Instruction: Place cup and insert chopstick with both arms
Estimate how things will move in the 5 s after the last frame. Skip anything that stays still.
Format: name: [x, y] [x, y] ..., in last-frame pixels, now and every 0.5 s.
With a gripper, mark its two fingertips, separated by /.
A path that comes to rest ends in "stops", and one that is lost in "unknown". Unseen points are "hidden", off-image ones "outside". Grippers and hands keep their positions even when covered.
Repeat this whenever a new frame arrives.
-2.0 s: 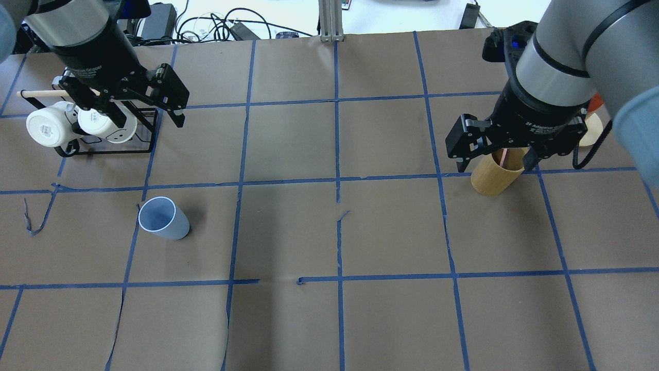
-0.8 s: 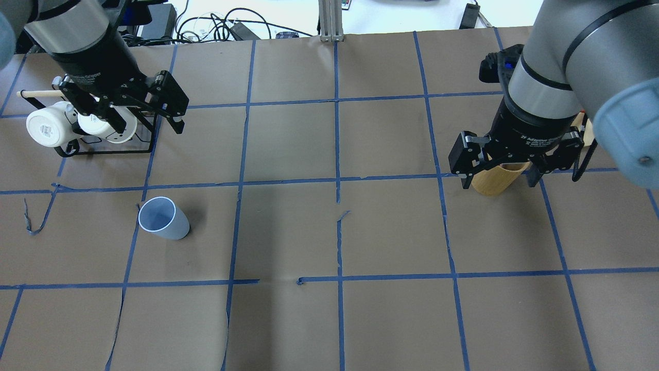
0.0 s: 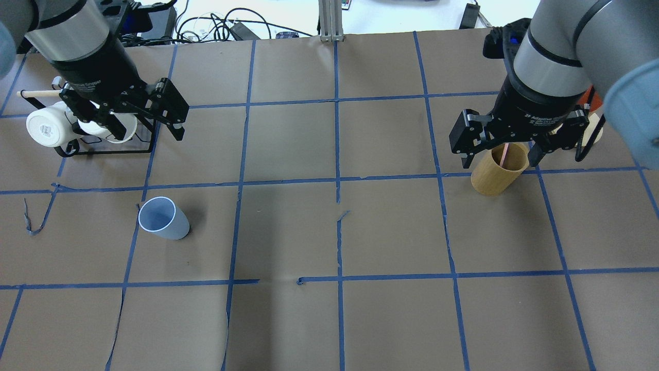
pink chopstick: [508, 140] [508, 140] [508, 140] [508, 140] [508, 140] [508, 140] [505, 141] [502, 141] [504, 137] [515, 126] [525, 114]
robot's left gripper: [126, 136]/[180, 136] [127, 142]/[180, 142] [127, 143]/[180, 142] [127, 143]/[180, 143] [127, 144]/[180, 144] [122, 149]/[174, 149] [107, 153]/[157, 154] [106, 166]/[152, 167] [133, 191]/[174, 193] [150, 214]/[186, 216] [159, 219]/[189, 220]
robot's right gripper: [466, 164]/[527, 162] [465, 157]/[524, 156] [470, 120]/[523, 120] [501, 105]/[549, 104] [496, 106]/[536, 105] [506, 108]/[522, 108] [506, 110]/[522, 109] [510, 111]/[514, 111] [507, 105]/[511, 105] [530, 85]/[535, 85] [539, 60]/[544, 60]

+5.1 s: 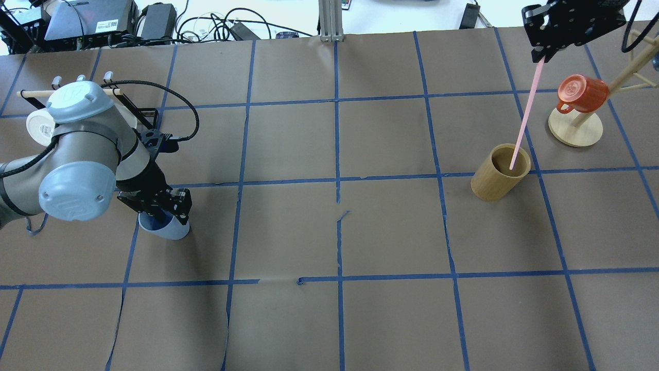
light blue cup: [164, 218] [188, 209] [212, 200] [236, 191] [301, 164] [333, 154] [341, 150] stops
pink chopstick: [527, 112] [523, 113] [518, 114] [513, 114] [515, 115] [515, 115] [513, 115] [478, 108] [434, 106] [386, 108] [360, 114]
robot's left gripper: [161, 219]/[188, 220] [168, 215]/[170, 216] [175, 198]/[177, 198] [244, 187]/[246, 187] [316, 156]/[318, 155] [341, 148]/[350, 142] [331, 149]/[362, 130] [302, 132]/[344, 115] [207, 137]/[259, 128] [153, 122]/[207, 123] [155, 121]/[207, 123]
robot's right gripper: [536, 58]/[541, 58] [522, 54]/[527, 54] [519, 57]/[524, 56] [518, 59]/[523, 58] [520, 60]/[525, 60] [520, 61]/[525, 60] [520, 61]/[525, 61] [499, 57]/[504, 57] [432, 44]/[437, 44] [391, 62]/[395, 63] [358, 75]/[363, 75]

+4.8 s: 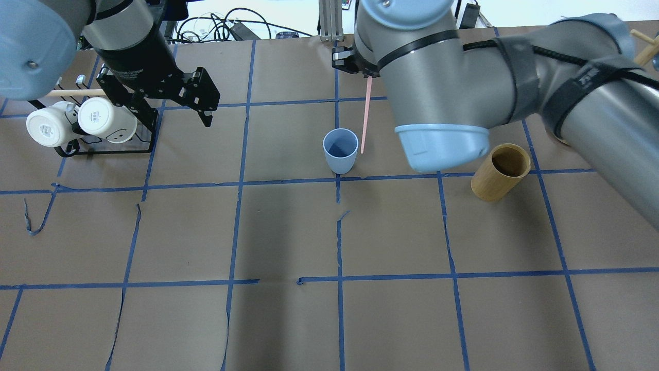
pink chopstick: [367, 112] [351, 115] [347, 111] [346, 115] [348, 124] stops
robot's left gripper: [154, 120]/[207, 122] [154, 121]/[207, 123] [154, 121]/[207, 123] [153, 122]/[206, 124] [153, 124]/[206, 126] [155, 134]/[208, 136] [154, 136]/[207, 138] stops
robot's right gripper: [369, 72]/[373, 72] [353, 76]/[357, 76] [351, 71]/[355, 72] [350, 72]/[354, 72] [348, 78]/[357, 79] [336, 64]/[382, 69] [391, 99]/[443, 98] [435, 128]/[489, 128] [461, 131]/[517, 130] stops

